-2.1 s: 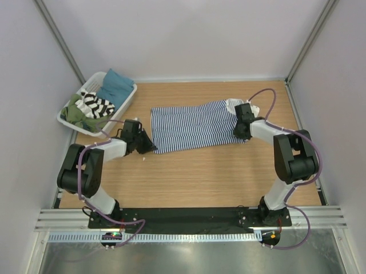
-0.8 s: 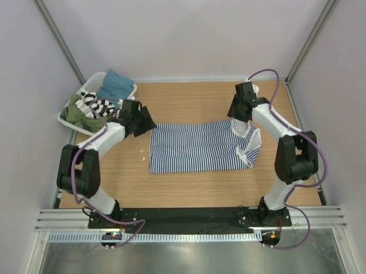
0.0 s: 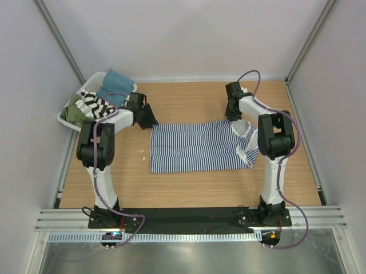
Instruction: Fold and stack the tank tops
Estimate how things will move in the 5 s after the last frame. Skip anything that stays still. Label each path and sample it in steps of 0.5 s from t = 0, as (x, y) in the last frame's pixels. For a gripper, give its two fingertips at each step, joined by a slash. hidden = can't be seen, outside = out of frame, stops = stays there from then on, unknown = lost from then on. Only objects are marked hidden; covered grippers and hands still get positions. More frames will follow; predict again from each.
blue and white striped tank top: (204, 147) (204, 146) (205, 146) (204, 149) (204, 153) (204, 153) (205, 146) (205, 136) (205, 130) (208, 131) (207, 135)
robot's left gripper: (153, 126)/(158, 124) (156, 124)/(156, 124) (154, 122)/(154, 122) (152, 129)/(152, 129) (152, 147)/(152, 147) (152, 155)/(153, 155) (159, 159)/(159, 159) (186, 188)/(186, 188) (201, 198)/(208, 199) (175, 177)/(190, 176) (164, 160)/(179, 158)
robot's right gripper: (231, 120)/(232, 120) (232, 119)/(232, 119) (236, 118)/(236, 118) (238, 129)/(238, 129) (241, 141)/(241, 141) (240, 153)/(240, 153) (239, 134)/(239, 134) (221, 109)/(221, 109) (211, 100)/(218, 103) (216, 96)/(229, 101) (227, 111)/(237, 114)

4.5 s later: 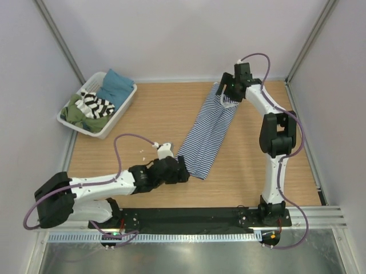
blue and white striped tank top: (208, 131) (207, 135) (207, 139) (206, 145) (204, 147) stops
robot's left gripper: (174, 175)/(189, 174) (165, 161)/(179, 158) (177, 162)/(180, 162) (185, 186)/(186, 186) (187, 189)/(187, 189) (186, 188)/(187, 188) (184, 187)/(190, 186) (183, 187)/(190, 186) (183, 189)/(187, 188) (185, 189)/(191, 189) (182, 190)/(187, 190)
robot's right gripper: (217, 94)/(229, 99) (228, 112)/(237, 116) (228, 123)/(235, 126) (223, 122)/(228, 124) (219, 114)/(222, 116) (215, 104)/(223, 109) (223, 123)/(231, 126) (217, 172)/(225, 174) (213, 191)/(220, 193) (216, 193)/(220, 194) (217, 193)/(217, 193)

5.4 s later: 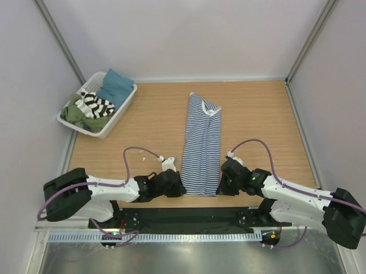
blue and white striped tank top: (203, 147) (203, 142) (203, 132) (203, 126) (204, 123) (204, 121) (205, 119) (204, 118) (204, 118) (204, 118) (202, 126)
robot's left gripper: (184, 190)/(186, 190) (188, 184)/(188, 184) (187, 154)/(187, 154) (191, 133)/(191, 133) (193, 122)/(193, 122) (193, 113)/(193, 113) (194, 111)/(194, 111) (188, 116)/(199, 113) (182, 111)/(195, 107) (183, 130)/(194, 127) (190, 146)/(192, 145)
robot's right gripper: (217, 193)/(217, 193) (214, 178)/(214, 178) (219, 151)/(219, 151) (222, 133)/(222, 133) (222, 120)/(222, 120) (221, 110)/(221, 110) (220, 109)/(220, 109) (214, 110)/(224, 113) (218, 107)/(228, 110) (217, 124)/(224, 127) (219, 143)/(220, 143)

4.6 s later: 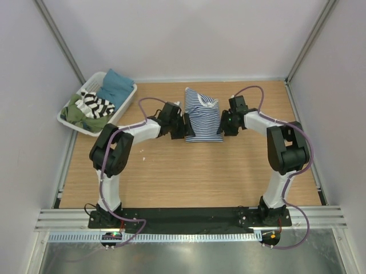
blue and white striped tank top: (204, 118) (201, 130) (197, 142) (192, 150) (192, 150) (190, 153) (189, 154) (189, 155) (188, 156) stops
robot's left gripper: (185, 137)/(195, 135) (188, 150)/(189, 150) (185, 172)/(185, 172) (178, 179)/(178, 179) (178, 179)/(178, 179) (176, 183)/(176, 183) (174, 185)/(174, 185) (166, 186)/(174, 185) (166, 185)/(173, 185) (172, 184)/(173, 184) (168, 187)/(168, 187)
robot's right gripper: (218, 133)/(224, 135) (220, 147)/(220, 147) (219, 158)/(221, 158) (199, 156)/(201, 156) (177, 152)/(178, 152) (180, 146)/(181, 146) (177, 140)/(181, 143) (200, 156)/(208, 157) (210, 184)/(219, 184) (208, 186)/(211, 186) (206, 186)/(213, 186)

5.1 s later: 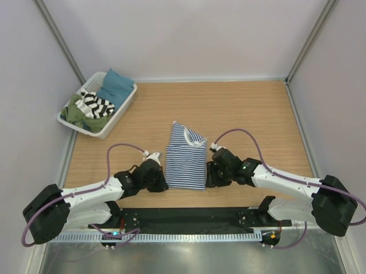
blue and white striped tank top: (186, 158) (186, 158) (186, 159) (186, 158) (185, 155) (185, 154) (185, 154) (185, 154) (185, 154) (185, 154) (186, 150)
robot's left gripper: (168, 187)/(168, 187) (166, 186)/(166, 186) (166, 187)/(166, 187) (166, 187)/(166, 187) (168, 187)/(168, 187) (170, 187)/(170, 187) (172, 187)/(172, 187) (172, 187)/(172, 187) (172, 187)/(172, 187) (172, 187)/(172, 187) (171, 178)/(171, 178)
robot's right gripper: (206, 185)/(213, 184) (195, 134)/(199, 134) (192, 139)/(196, 138) (190, 140)/(193, 139) (195, 128)/(195, 128) (194, 123)/(199, 123) (190, 114)/(199, 115) (172, 125)/(181, 124) (176, 129)/(176, 129) (176, 122)/(182, 123) (186, 116)/(194, 117)

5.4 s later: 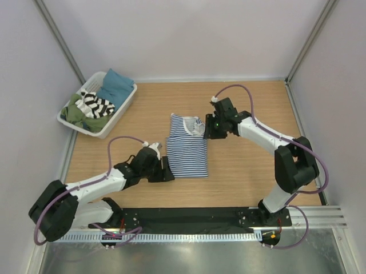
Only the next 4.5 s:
robot's left gripper: (164, 178)/(174, 177) (162, 164)/(169, 163) (166, 163)/(171, 162) (170, 162)/(170, 162) (170, 159)/(170, 159) (172, 160)/(172, 160) (172, 163)/(172, 163) (167, 161)/(174, 160) (163, 171)/(171, 169) (170, 178)/(175, 177)
robot's right gripper: (204, 138)/(211, 138) (203, 150)/(208, 150) (201, 154)/(205, 154) (204, 157)/(204, 157) (204, 154)/(204, 154) (208, 163)/(208, 163) (208, 166)/(209, 166) (206, 156)/(214, 155) (205, 172)/(213, 171) (206, 178)/(210, 177)

